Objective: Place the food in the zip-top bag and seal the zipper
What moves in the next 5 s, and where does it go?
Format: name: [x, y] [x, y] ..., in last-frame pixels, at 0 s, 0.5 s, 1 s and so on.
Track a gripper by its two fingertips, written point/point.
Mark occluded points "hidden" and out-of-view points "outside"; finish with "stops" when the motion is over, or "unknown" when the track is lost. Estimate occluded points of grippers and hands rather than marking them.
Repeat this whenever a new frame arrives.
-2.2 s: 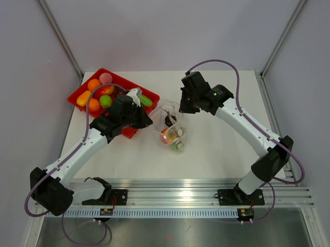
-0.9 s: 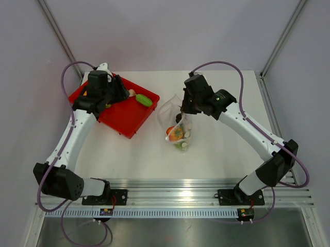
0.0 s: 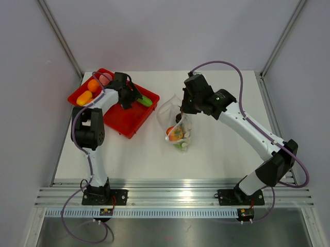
green cucumber: [144, 100] [143, 101] [139, 95] [143, 90] [165, 115] [166, 127] stops
dark red apple: hidden hidden hidden [120, 95] [120, 95] [120, 95] [120, 95] [120, 95] [121, 95] [121, 97] [127, 96]
robot's left gripper: [132, 106]/[142, 98] [137, 104]/[145, 96] [135, 102]/[141, 97] [141, 83]/[148, 81] [163, 109]/[171, 110] [157, 100]/[167, 101] [122, 94]/[135, 91] [110, 92]/[123, 86] [114, 95]/[126, 90] [116, 98]/[127, 94] [110, 91]/[122, 86]
robot's right gripper: [182, 109]/[182, 109] [180, 110]/[180, 110] [179, 110]/[179, 110] [178, 111]/[178, 111] [177, 110]/[177, 110] [177, 110]/[177, 110] [178, 110]/[178, 110] [176, 111]/[176, 111] stops

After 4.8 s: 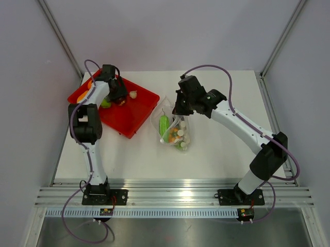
green cucumber: [164, 128] [164, 128] [165, 129] [165, 132] [168, 139] stops
dark red apple: [120, 99] [134, 92] [160, 108] [169, 116] [172, 125] [172, 126] [172, 126] [171, 124] stops
robot's left gripper: [114, 100]/[125, 96] [127, 89]/[141, 87] [157, 109]/[169, 109] [167, 116]/[178, 114] [166, 123]/[181, 123] [162, 116]/[164, 117] [126, 102]/[135, 99] [123, 96]/[136, 94] [123, 93]/[137, 95] [126, 93]/[138, 95] [126, 93]/[138, 95]

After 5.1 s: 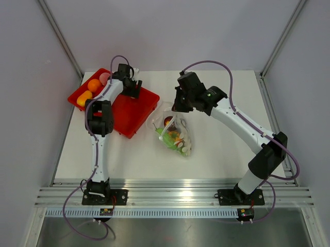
white garlic bulb: [133, 95] hidden hidden [152, 95] [168, 127] [181, 139] [181, 139] [179, 139] stops
round green fruit: hidden hidden [105, 101] hidden [105, 101] hidden hidden [105, 101] [105, 101] [106, 102] [125, 93]
robot's left gripper: [127, 95]/[138, 98] [130, 97]/[135, 98] [125, 93]/[131, 94] [153, 100]/[158, 104] [161, 121]/[171, 126] [146, 106]/[162, 113] [99, 103]/[116, 97] [98, 104]/[113, 100] [99, 99]/[114, 96] [101, 104]/[112, 102] [116, 87]/[128, 86]

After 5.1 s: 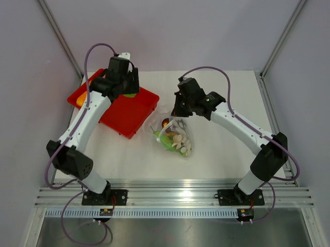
clear zip-top bag: [169, 131] [171, 131] [173, 132] [172, 131] [174, 131] [173, 127] [170, 124] [170, 124] [169, 125] [167, 127] [167, 129]
green cucumber: [165, 140] [167, 141] [170, 142] [169, 142] [169, 143] [170, 138] stops
dark red apple: [168, 124] [169, 124] [171, 125] [171, 125] [170, 125] [170, 123] [165, 121] [165, 122] [164, 123] [158, 127] hidden
white garlic bulb: [177, 138] [180, 139] [181, 140] [182, 143] [182, 144] hidden hidden hidden hidden hidden hidden
round green fruit: [129, 91] [152, 111] [172, 131] [176, 133] [176, 133] [179, 130] [177, 127] [177, 126] [176, 127] [171, 127] [170, 128]
robot's left gripper: [124, 88]/[136, 88] [148, 120]/[160, 121] [158, 123]/[174, 126] [142, 109]/[159, 113] [155, 132]/[156, 132] [161, 122]/[161, 122] [159, 120]/[159, 120] [159, 121]/[159, 121] [158, 123]/[158, 123] [144, 132]/[159, 129] [155, 119]/[163, 129]
robot's right gripper: [173, 114]/[173, 114] [173, 113]/[173, 113] [176, 112]/[176, 112] [177, 112]/[177, 112] [175, 110]/[180, 110] [177, 110]/[191, 106] [172, 145]/[183, 137] [173, 140]/[177, 138] [174, 139]/[174, 139] [181, 130]/[181, 130] [179, 133]/[179, 133]

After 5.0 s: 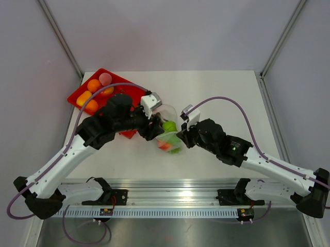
clear zip-top bag: [168, 129] [169, 130] [170, 131] [170, 130] [170, 130] [172, 131] [172, 133] [172, 133] [172, 134] [173, 134] [177, 136]
green cucumber: [170, 137] [172, 139] [174, 140] [174, 139] [175, 139] [176, 139] [177, 139] [177, 140] [177, 140] [178, 140] [185, 140]
dark red apple: hidden hidden hidden hidden hidden hidden [162, 132] [162, 132] [163, 132] [163, 133] [167, 139]
round green fruit: [170, 128] [172, 128] [175, 130] [175, 129] [176, 129] [177, 130] [179, 130] hidden hidden hidden hidden
robot's left gripper: [157, 120]/[165, 131] [171, 138]/[171, 138] [173, 140]/[173, 140] [174, 138]/[174, 138] [175, 138]/[175, 138] [173, 117]/[177, 130] [189, 122]/[186, 135] [192, 133]/[190, 140] [192, 135]/[190, 140] [192, 137]/[192, 137] [191, 135]/[191, 135]
robot's right gripper: [179, 133]/[179, 133] [182, 135]/[182, 134] [191, 146]/[200, 139] [184, 142]/[189, 138] [184, 137]/[184, 137] [186, 137]/[186, 137] [188, 137]/[188, 137] [188, 138]/[188, 138] [188, 138]/[188, 138] [190, 137]/[190, 137] [196, 135]/[196, 135]

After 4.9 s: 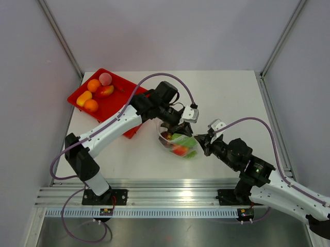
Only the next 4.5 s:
clear zip-top bag: [176, 135] [184, 142] [188, 145] [190, 145] [190, 144] [191, 128] [199, 94] [201, 106] stops
green cucumber: [185, 140] [190, 140] [196, 142] [198, 141] [200, 141] [199, 126] [208, 94] [205, 111] stops
dark red apple: [166, 138] [172, 143] [177, 150] [178, 149] [180, 150] [180, 131] [190, 97] [194, 108] stops
round green fruit: hidden [187, 135] [189, 138] [189, 138] [191, 138] [193, 122] [204, 88] [205, 101] stops
robot's left gripper: [192, 135]/[192, 135] [184, 132]/[184, 132] [170, 131]/[170, 131] [159, 131]/[159, 131] [157, 132]/[157, 133] [167, 111]/[167, 111] [171, 70]/[178, 79] [150, 90]/[162, 103] [120, 123]/[137, 126] unknown
robot's right gripper: [195, 135]/[195, 135] [202, 133]/[202, 133] [210, 131]/[210, 131] [215, 130]/[215, 130] [216, 132]/[216, 132] [210, 120]/[210, 120] [217, 84]/[225, 83] [220, 113]/[239, 114] [227, 124]/[246, 130] unknown

